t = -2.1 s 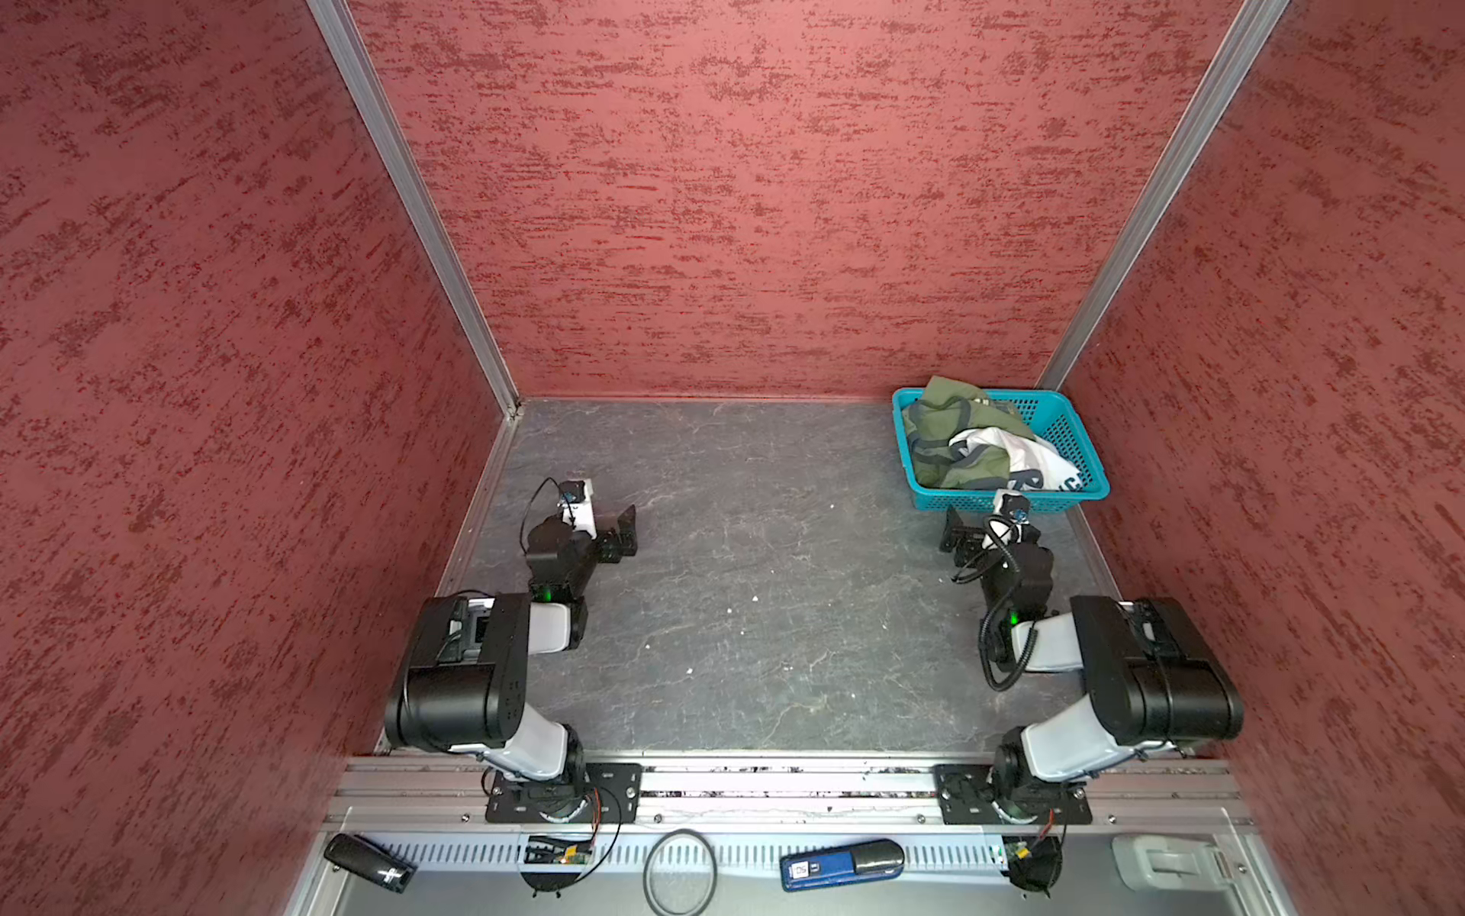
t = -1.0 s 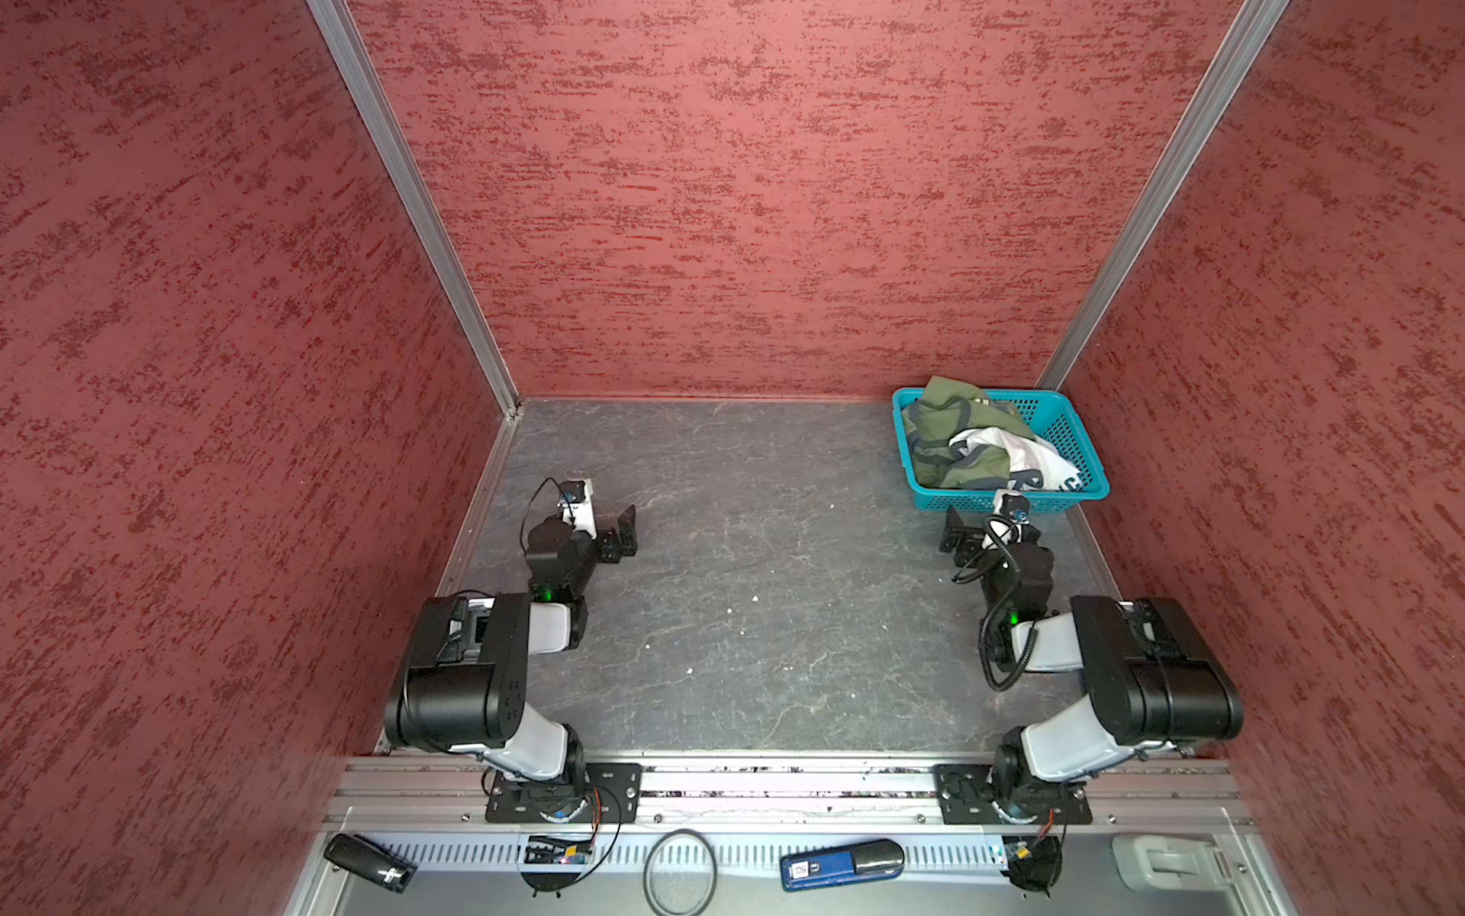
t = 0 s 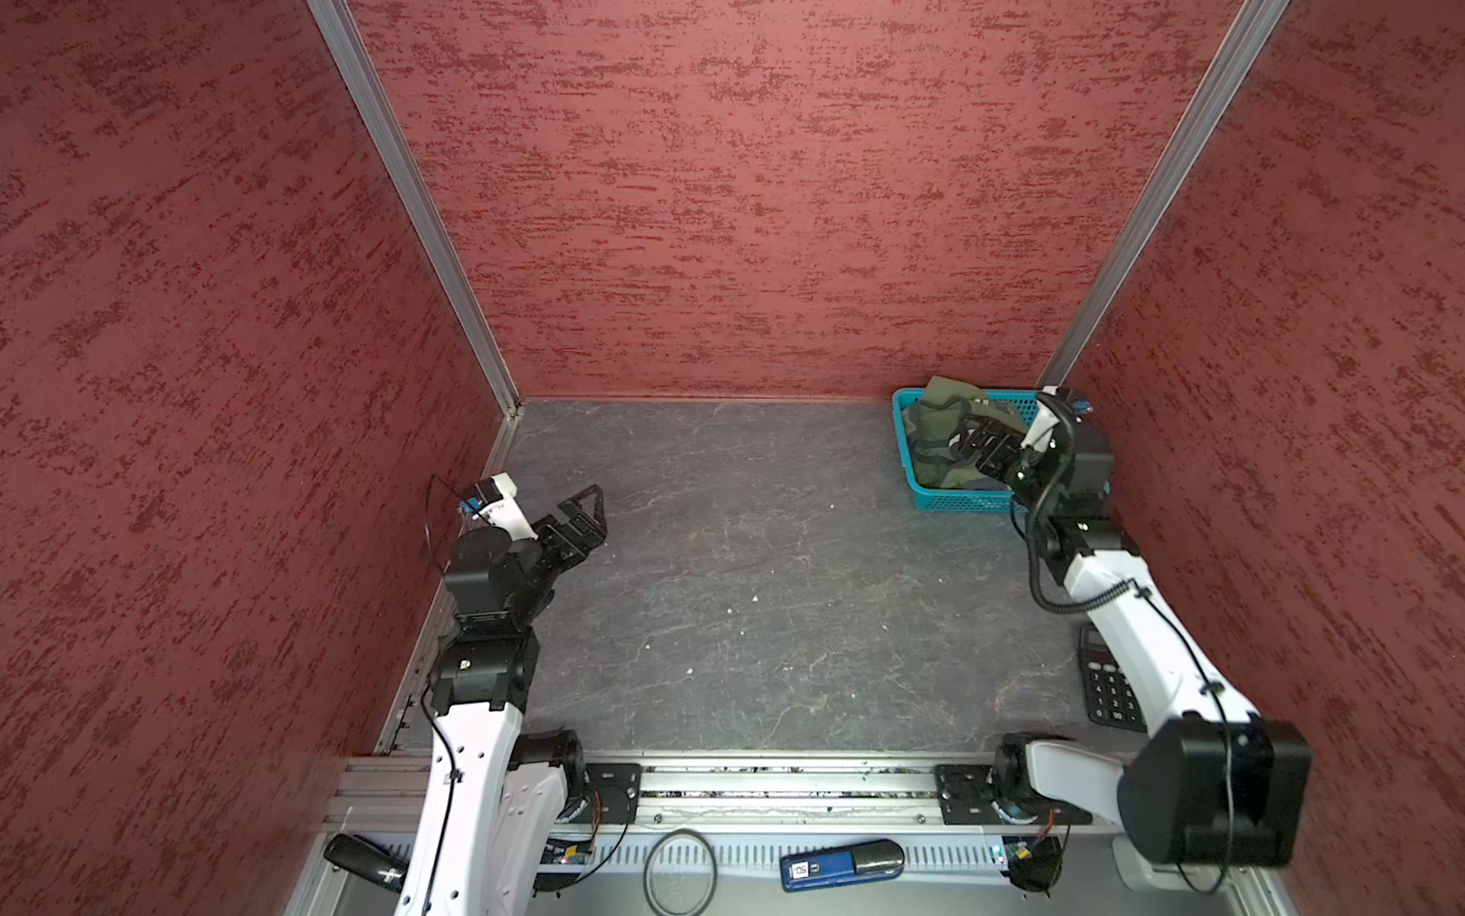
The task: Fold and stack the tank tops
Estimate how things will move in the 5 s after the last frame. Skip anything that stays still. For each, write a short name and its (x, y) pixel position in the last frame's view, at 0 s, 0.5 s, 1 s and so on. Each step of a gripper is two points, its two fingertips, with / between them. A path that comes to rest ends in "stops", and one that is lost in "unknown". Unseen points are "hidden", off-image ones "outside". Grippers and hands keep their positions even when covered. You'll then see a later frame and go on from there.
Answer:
white tank top with dark trim: (1014, 456) (1014, 456) (1014, 456) (1014, 451) (1025, 442) (1039, 408) (1016, 380) (934, 382) (863, 469) (841, 510) (824, 518)
olive green tank top: (959, 433) (959, 433) (959, 433) (959, 433) (966, 433) (936, 456) (923, 465) (904, 472) (918, 451) (927, 437) (927, 437)
robot's left gripper: (556, 516)/(598, 489) (630, 545)/(672, 528) (628, 558)/(672, 541) (626, 558)/(670, 540) (626, 559)/(670, 541) (626, 560)/(670, 541) (626, 567)/(670, 547) (625, 566)/(669, 545) (595, 571)/(643, 547) (656, 574)/(706, 556) (735, 520)/(771, 514)
robot's right gripper: (966, 416)/(1011, 438) (995, 434)/(1037, 459) (1008, 441)/(1028, 453) (1022, 427)/(1022, 427) (1056, 366)/(1056, 366) (1128, 252)/(1128, 252) (1067, 216)/(1067, 216) (914, 230)/(914, 230) (661, 461)/(700, 438) (824, 460)/(877, 454) (889, 513)/(942, 520)

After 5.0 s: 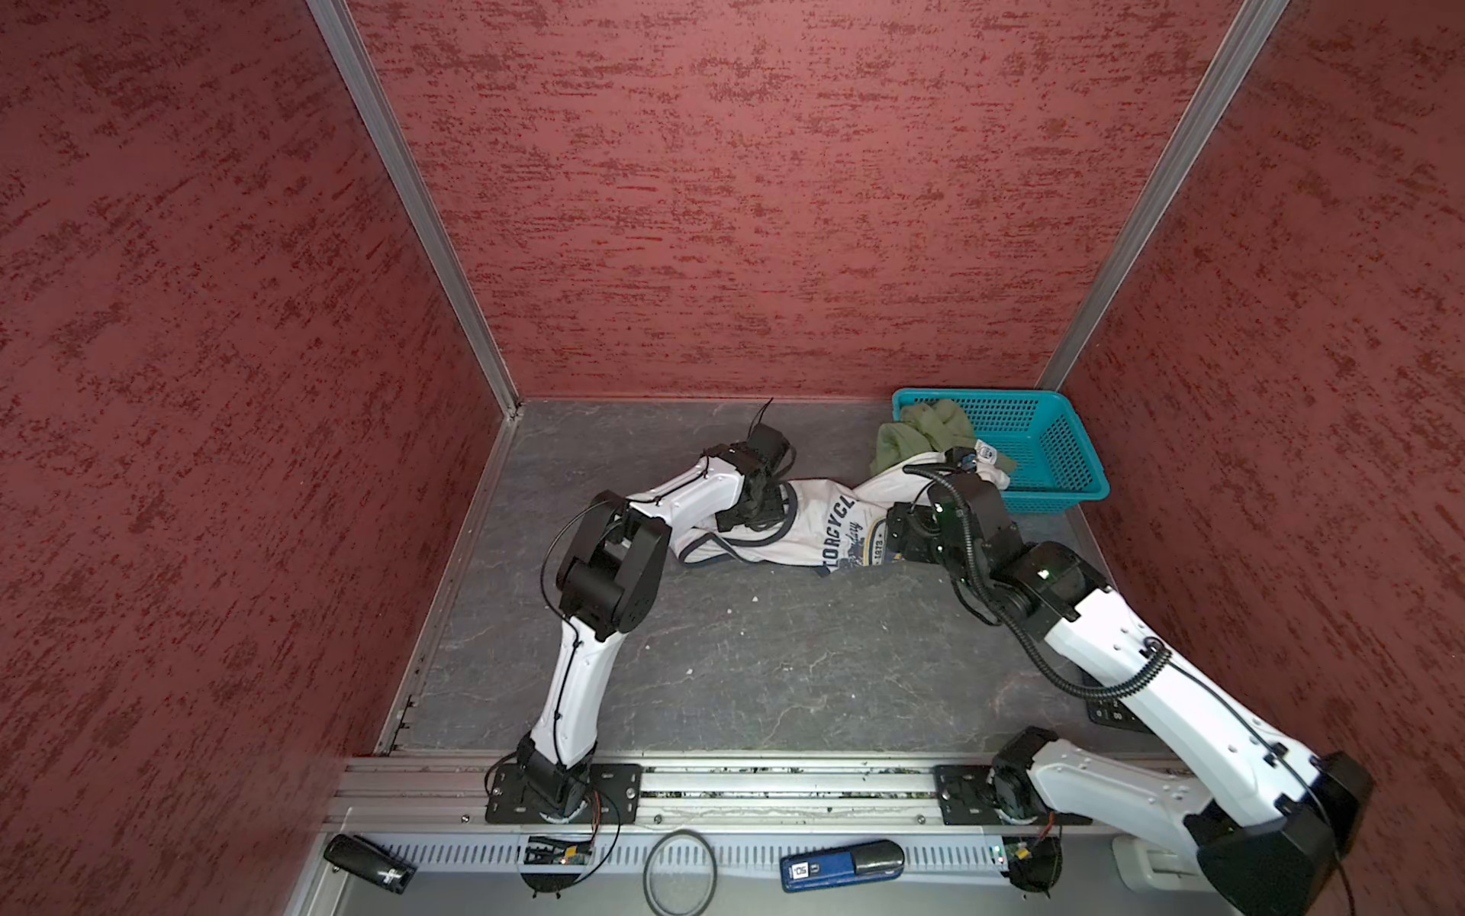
white tank top with dark trim: (824, 518) (795, 498) (728, 502) (711, 523) (711, 527) (752, 507) (786, 500) (751, 522) (700, 550) (670, 574) (703, 577)
olive green tank top: (927, 437) (927, 437) (865, 447) (838, 448) (839, 451) (886, 444) (917, 438) stops
teal plastic basket: (998, 449) (998, 449) (938, 476) (923, 488) (920, 490) (955, 479) (987, 476) stops
robot's left gripper: (735, 520)/(771, 514) (712, 471)/(713, 471) (558, 463)/(559, 462) (598, 548)/(631, 523) (708, 506)/(760, 505) (805, 475)/(820, 477) (850, 470)/(851, 471) (829, 390)/(830, 390) (635, 339)/(636, 339) (712, 475)/(712, 474) (768, 501)/(817, 502)
robot's right gripper: (889, 513)/(942, 520) (906, 506)/(961, 516) (900, 484)/(955, 494) (856, 502)/(904, 506) (844, 513)/(889, 518) (889, 511)/(939, 520) (922, 504)/(974, 517) (921, 503)/(974, 516) (924, 482)/(978, 495) (881, 498)/(928, 510) (877, 516)/(922, 530)

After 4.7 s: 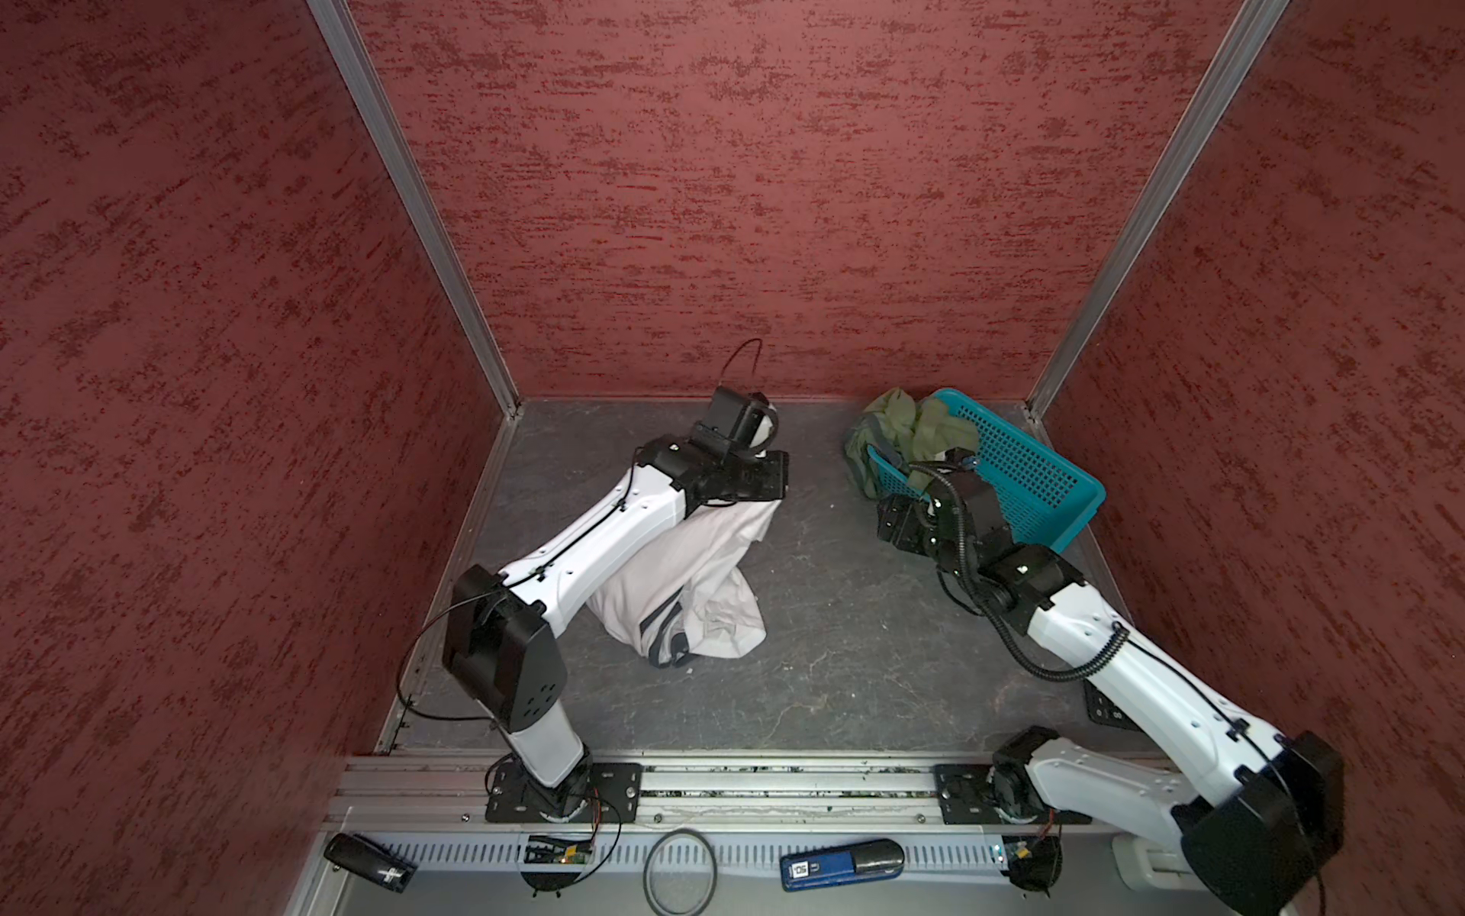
white tank top with dark trim: (687, 577) (712, 577) (723, 577) (720, 564) (709, 524) (698, 536) (694, 569) (694, 570) (694, 570) (694, 570) (696, 548)
robot's left gripper: (782, 481)/(783, 481) (696, 532)/(749, 526) (635, 644)/(681, 627) (645, 580)/(646, 580) (587, 432)/(588, 432) (614, 503)/(656, 488) (644, 613)/(679, 602) (659, 604)/(682, 596) (673, 562)/(696, 553) (673, 584)/(689, 578) (676, 550)/(678, 550)
robot's right gripper: (880, 504)/(927, 518) (862, 522)/(906, 535) (803, 587)/(837, 596) (816, 566)/(816, 566) (893, 441)/(893, 441) (856, 511)/(856, 511) (867, 504)/(867, 504) stops

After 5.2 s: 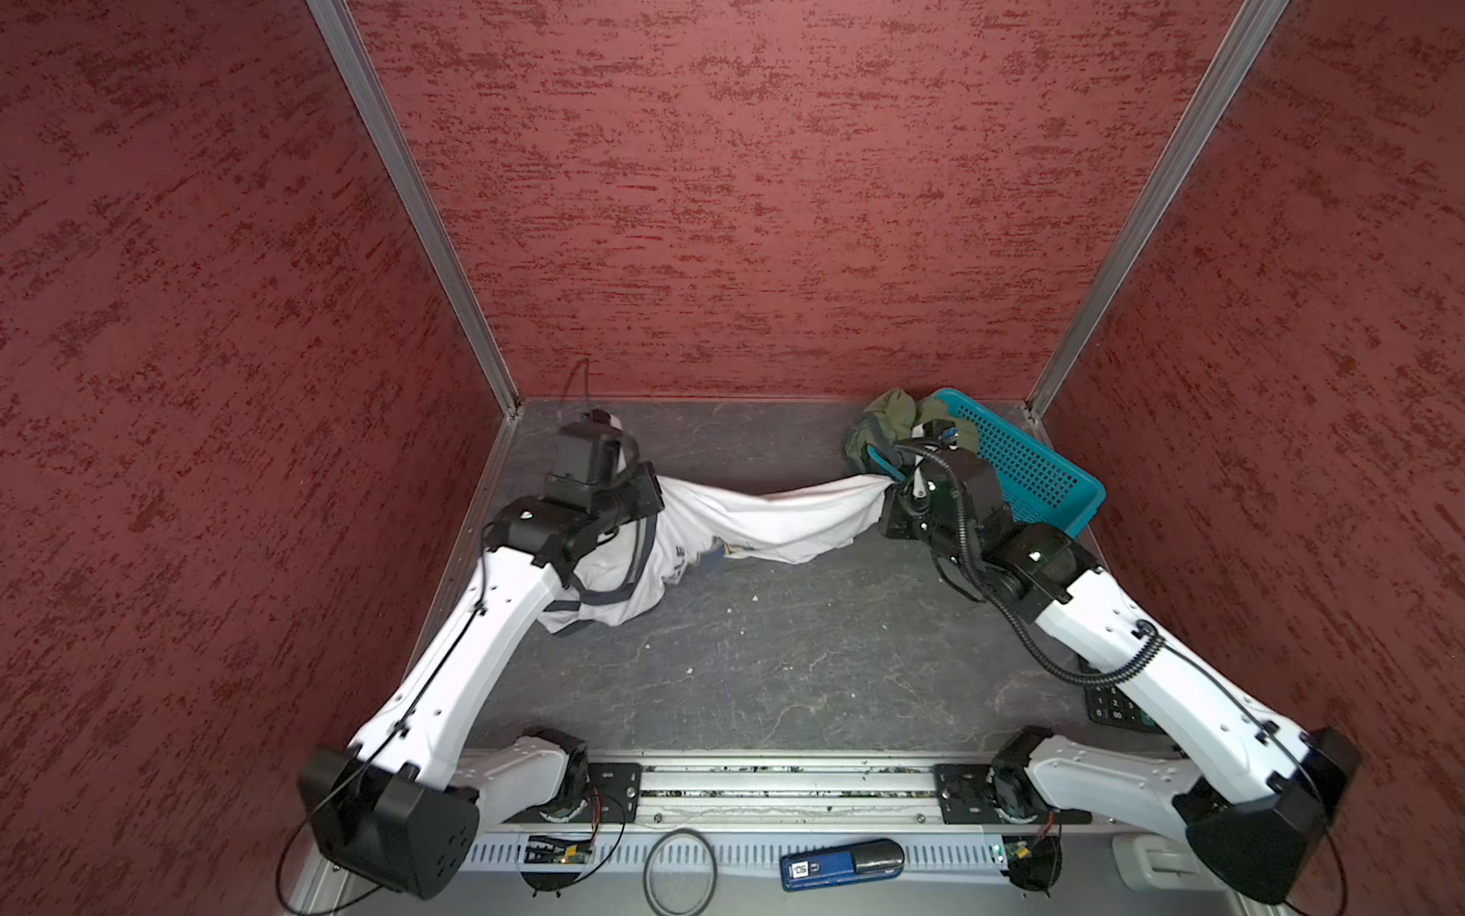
white tank top with dark trim: (698, 531) (719, 531) (703, 552) (703, 553) (700, 542) (693, 505) (706, 509) (715, 429) (713, 399) (721, 486) (730, 522)
robot's left gripper: (651, 486)/(652, 485) (585, 498)/(587, 497) (594, 565)/(595, 564) (594, 565)/(595, 564) (593, 564)/(594, 563) (523, 450)/(524, 449) (537, 436)/(538, 435) (553, 327)/(554, 326) (547, 337)/(548, 336) (603, 580)/(631, 554) (538, 573)/(563, 538)
robot's right gripper: (887, 491)/(887, 491) (835, 483)/(835, 483) (822, 537)/(848, 541) (815, 555)/(830, 562) (821, 555)/(821, 555) (881, 435)/(881, 435) (921, 408)/(921, 408) (878, 304)/(878, 304) (880, 314)/(880, 314) (858, 571)/(858, 571) (875, 594)/(875, 594)

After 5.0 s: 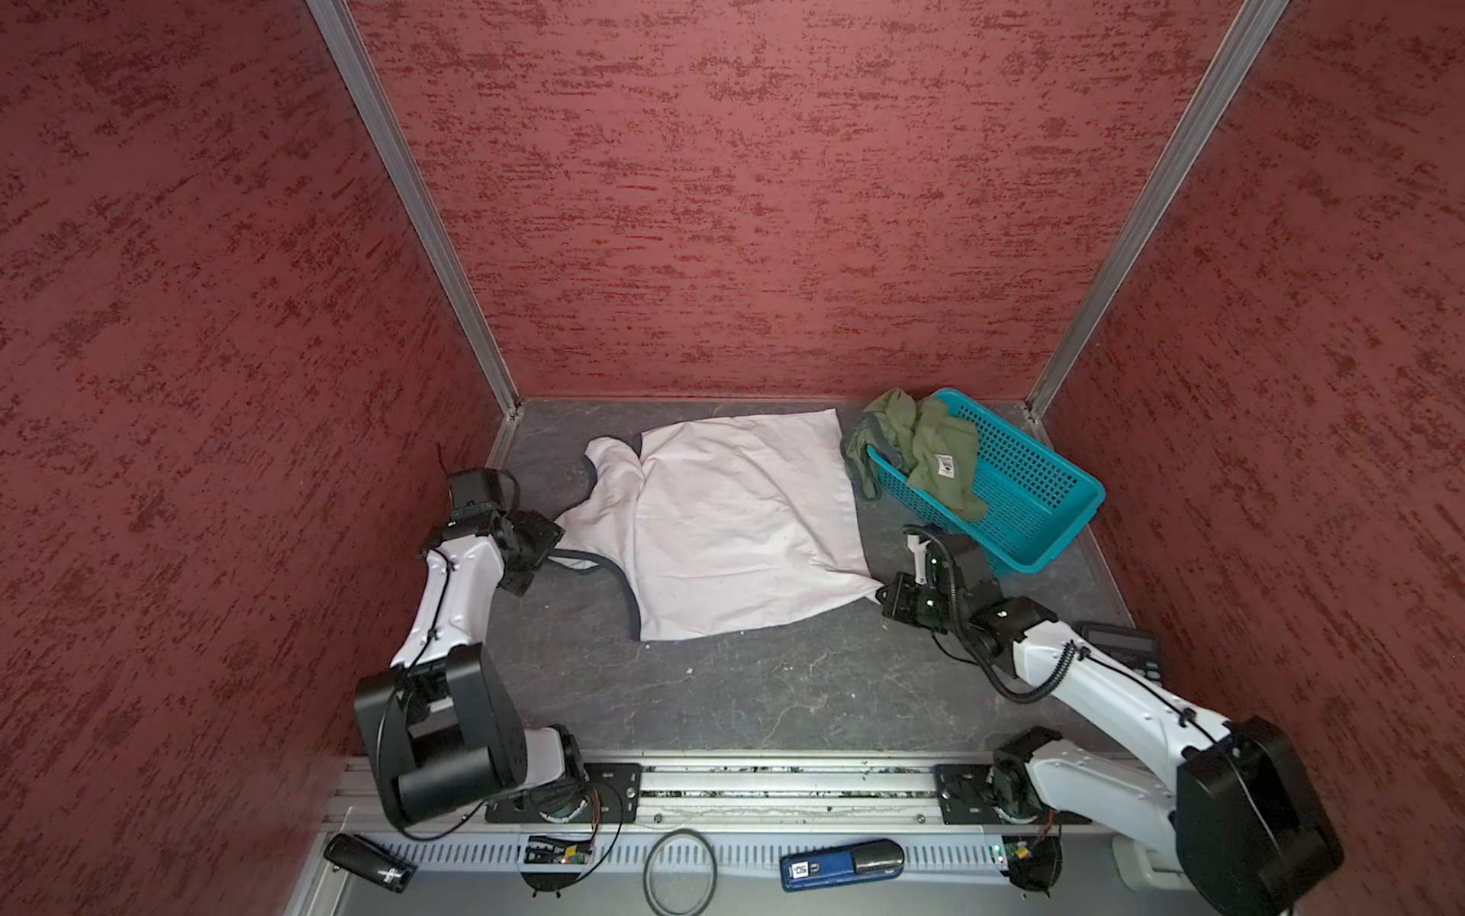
white tank top with dark trim: (730, 524) (730, 524) (730, 524) (728, 524) (694, 540) (694, 540) (694, 540) (687, 554) (692, 562) (697, 569) (700, 576)
robot's left gripper: (534, 571)/(558, 536) (524, 561)/(540, 533) (549, 552)/(555, 541) (518, 518)/(519, 517) (500, 634)/(511, 596) (586, 565)/(615, 533) (638, 644)/(671, 616) (615, 668)/(649, 633) (638, 576)/(677, 544) (640, 604)/(679, 573) (631, 648)/(674, 614)
robot's right gripper: (875, 595)/(875, 595) (876, 606)/(876, 606) (875, 609)/(875, 609) (878, 602)/(878, 602) (857, 613)/(870, 615) (848, 587)/(875, 589) (825, 617)/(853, 620) (830, 633)/(863, 638) (781, 523)/(814, 526) (786, 563)/(821, 565) (811, 600)/(846, 606)

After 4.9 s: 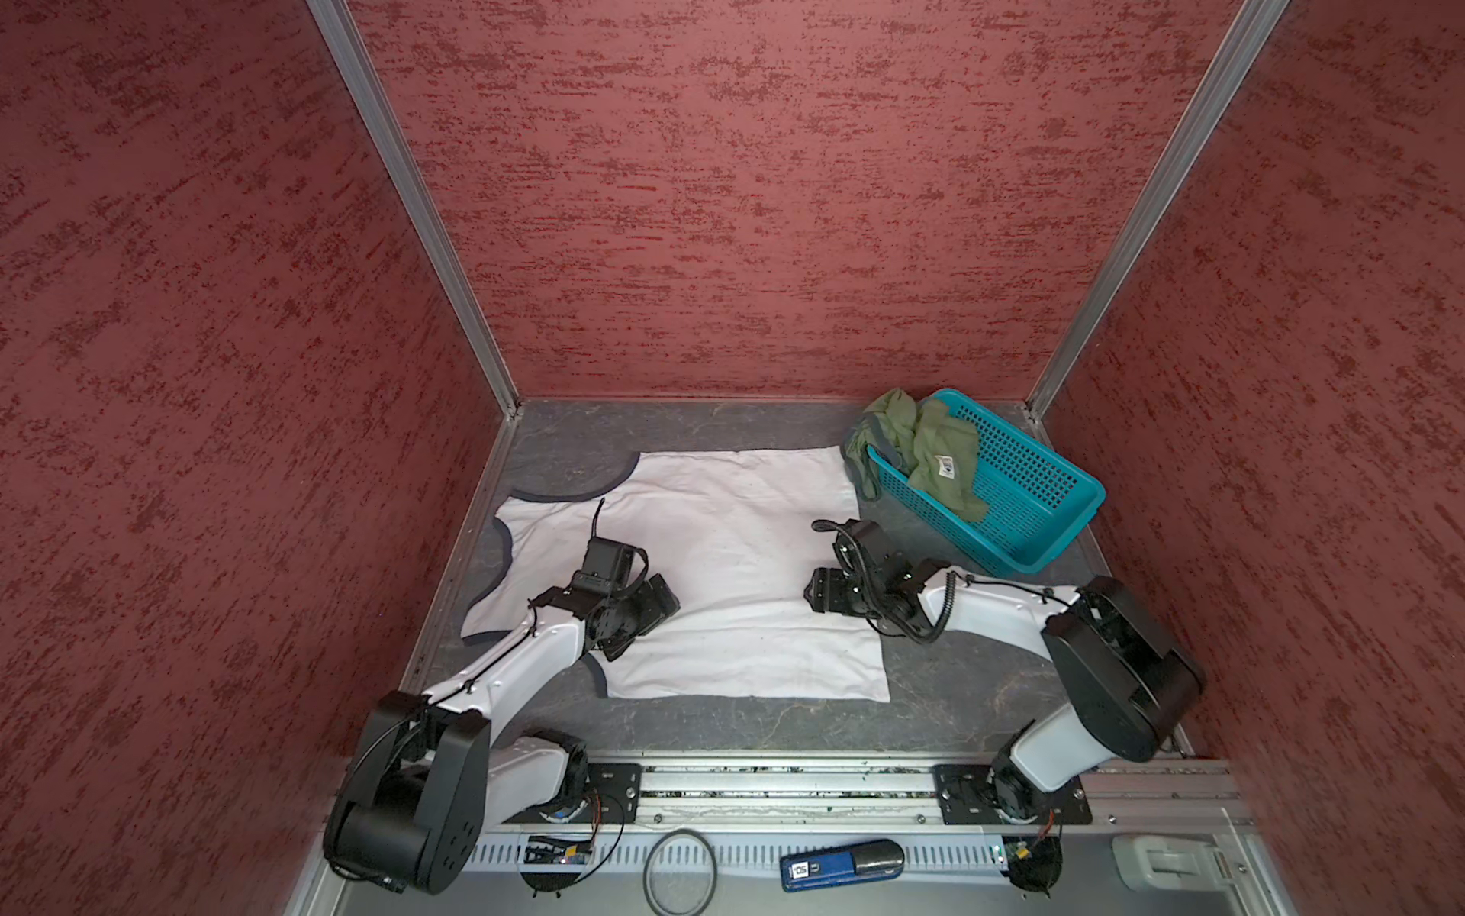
white tank top with dark trim: (700, 575) (700, 583) (700, 584) (700, 584) (693, 588) (685, 593) (682, 595) (682, 595) (685, 589) (686, 588) (680, 602)
robot's left gripper: (634, 635)/(676, 603) (615, 547)/(659, 515) (618, 456)/(646, 436) (633, 464)/(647, 455) (620, 480)/(620, 480) (589, 494)/(589, 493) (594, 489)/(595, 488) (599, 482)/(600, 482) (599, 469)/(600, 469) (599, 479)/(599, 479) (605, 511)/(605, 511)
robot's right gripper: (807, 594)/(842, 599) (811, 554)/(850, 557) (826, 550)/(866, 552) (824, 559)/(864, 560) (822, 517)/(862, 520) (788, 442)/(819, 445) (798, 439)/(820, 441) (799, 440)/(804, 441) (821, 425)/(821, 425) (839, 451)/(839, 451) (852, 486)/(852, 486)

